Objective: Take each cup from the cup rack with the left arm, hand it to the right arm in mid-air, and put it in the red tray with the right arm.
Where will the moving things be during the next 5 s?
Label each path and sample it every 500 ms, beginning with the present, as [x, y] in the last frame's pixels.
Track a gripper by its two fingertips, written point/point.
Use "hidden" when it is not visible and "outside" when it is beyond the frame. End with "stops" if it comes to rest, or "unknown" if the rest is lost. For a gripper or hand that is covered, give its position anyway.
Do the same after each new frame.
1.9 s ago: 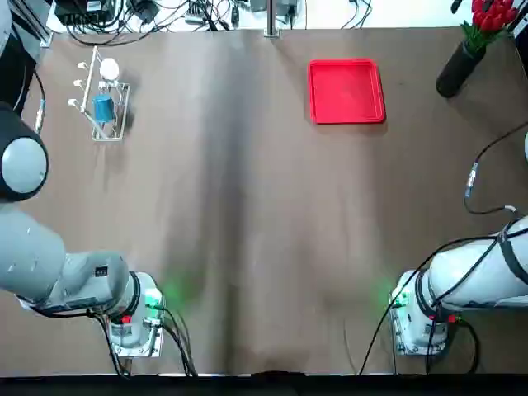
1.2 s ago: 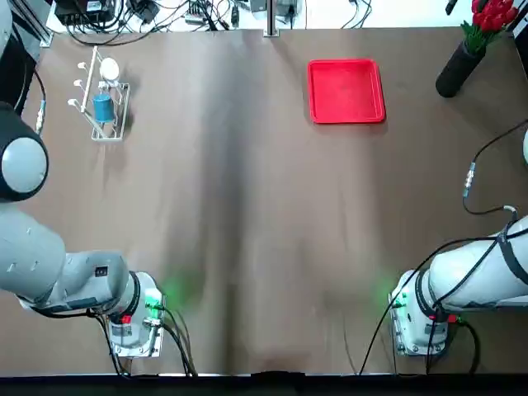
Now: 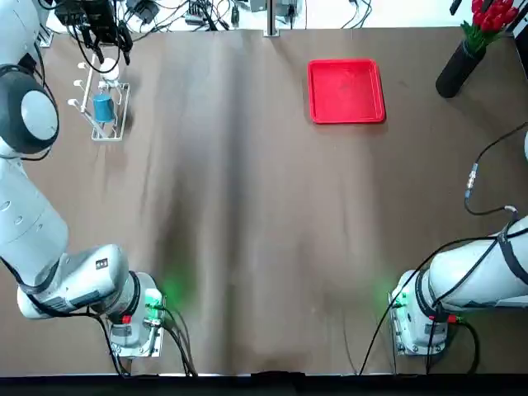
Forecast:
left gripper: [102, 63]/[129, 64] [95, 77]/[119, 81] [93, 85]/[115, 91] [90, 92]/[111, 99] [90, 97]/[111, 104] [90, 99]/[111, 106] [92, 99]/[112, 107] [93, 98]/[113, 107] [94, 98]/[112, 107] stops
right gripper: [452, 13]/[483, 12] [454, 16]/[483, 14] [452, 17]/[481, 15] [451, 19]/[480, 17] [449, 21]/[477, 19] stops

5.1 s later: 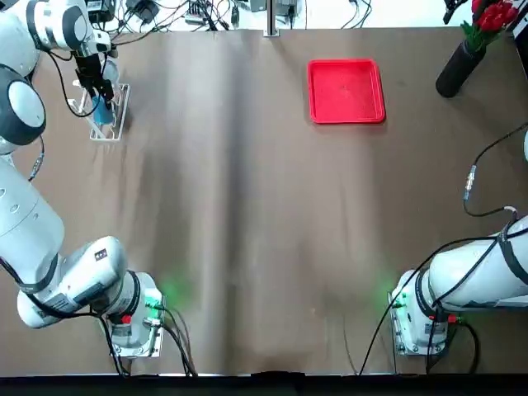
blue cup: [102, 110] [102, 108] [101, 104] [95, 91] [96, 75] [126, 62] [169, 39] [207, 11] [250, 1] [279, 1] [291, 5]
left gripper: [97, 99]/[109, 109] [97, 98]/[109, 107] [95, 93]/[107, 103] [89, 80]/[102, 90] [89, 65]/[103, 72] [118, 53]/[130, 54] [160, 32]/[168, 29] [196, 8]/[202, 7] [239, 2]/[243, 0] [270, 7]/[271, 0] [283, 13]/[283, 0]
right gripper: [446, 23]/[475, 21] [446, 23]/[475, 21] [446, 23]/[475, 21] [446, 23]/[475, 21] [446, 23]/[475, 21] [443, 21]/[472, 19] [430, 17]/[456, 16] [401, 17]/[423, 22] [374, 7]/[387, 17] [345, 13]/[357, 20] [323, 21]/[337, 26]

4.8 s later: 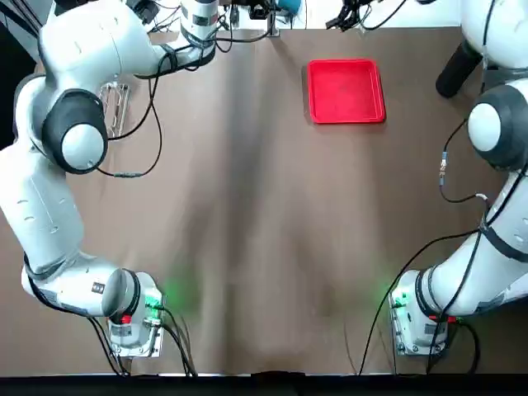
blue cup: [289, 3] [294, 7] [295, 8] [296, 8] [296, 9] [297, 9] [297, 9] [299, 10] [302, 12] [320, 19] [336, 38]
left gripper: [280, 12]/[280, 0] [286, 15]/[286, 1] [287, 16]/[287, 2] [287, 16]/[287, 2] [287, 16]/[287, 2] [288, 17]/[288, 2] [288, 18]/[288, 2] [284, 18]/[283, 1] [268, 13]/[266, 0] [227, 30]/[229, 7] [193, 43]/[205, 17]
right gripper: [327, 25]/[340, 29] [318, 16]/[333, 23] [315, 11]/[329, 19] [313, 9]/[327, 17] [310, 8]/[321, 16] [307, 7]/[315, 14] [304, 6]/[309, 12] [304, 6]/[308, 13] [305, 7]/[309, 14] [319, 10]/[324, 17] [333, 31]/[341, 35]

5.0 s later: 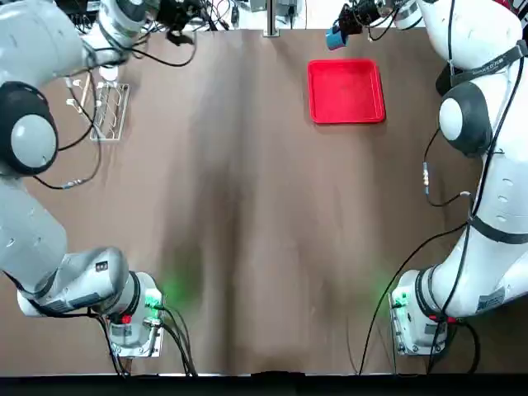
blue cup: [336, 38] [346, 55] [357, 72] [365, 85] stops
left gripper: [193, 43]/[205, 17] [165, 44]/[176, 27] [138, 46]/[148, 38] [115, 48]/[125, 49] [110, 52]/[125, 57] [106, 56]/[125, 65] [102, 60]/[125, 72] [101, 63]/[121, 75] [101, 64]/[120, 77] stops
right gripper: [333, 31]/[341, 35] [343, 48]/[350, 52] [352, 66]/[360, 68] [359, 80]/[368, 82] [356, 79]/[369, 81] [354, 79]/[371, 81] [352, 73]/[372, 78] [368, 47]/[388, 53] [373, 39]/[394, 45] [386, 30]/[409, 35] [398, 21]/[422, 25]

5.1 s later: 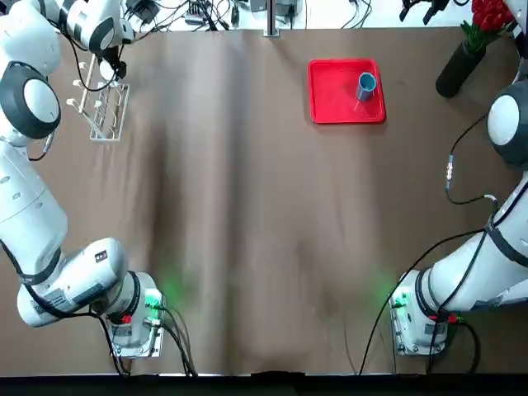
white cup: [109, 70] [109, 70] [107, 67] [104, 57] [109, 44] [145, 56] [174, 57] [196, 51] [219, 45] [243, 29] [264, 21]
left gripper: [103, 66]/[117, 78] [103, 66]/[117, 78] [101, 63]/[116, 75] [98, 53]/[115, 65] [103, 38]/[120, 51] [136, 51]/[154, 58] [164, 57]/[179, 53] [186, 57]/[198, 40] [210, 53]/[221, 31] [235, 39]/[240, 17] [257, 31]/[257, 10]
right gripper: [401, 20]/[425, 23] [393, 17]/[418, 21] [384, 9]/[407, 19] [380, 6]/[400, 19] [380, 6]/[400, 21] [379, 8]/[396, 26] [373, 8]/[386, 29] [364, 7]/[374, 32] [351, 6]/[359, 35] [339, 20]/[350, 31] [329, 28]/[343, 29]

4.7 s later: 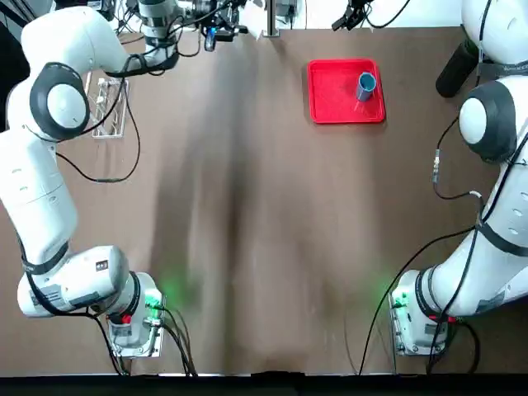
white cup: [255, 20] [271, 22] [288, 23] [296, 24] [298, 25] [298, 27] [299, 28] [303, 45] [317, 56] [328, 68] [334, 81]
left gripper: [248, 31]/[248, 9] [265, 32]/[265, 10] [283, 34]/[281, 11] [292, 35]/[289, 12] [294, 36]/[291, 13] [294, 39]/[291, 15] [293, 39]/[295, 9] [292, 38]/[294, 8] [273, 40]/[277, 5] [245, 42]/[255, 9] [220, 45]/[239, 20]
right gripper: [333, 29]/[347, 29] [326, 27]/[340, 29] [319, 25]/[333, 28] [310, 18]/[320, 29] [302, 15]/[308, 30] [298, 20]/[304, 27] [299, 21]/[304, 29] [302, 39]/[309, 44] [314, 50]/[324, 58] [323, 63]/[333, 70] [327, 76]/[334, 83]

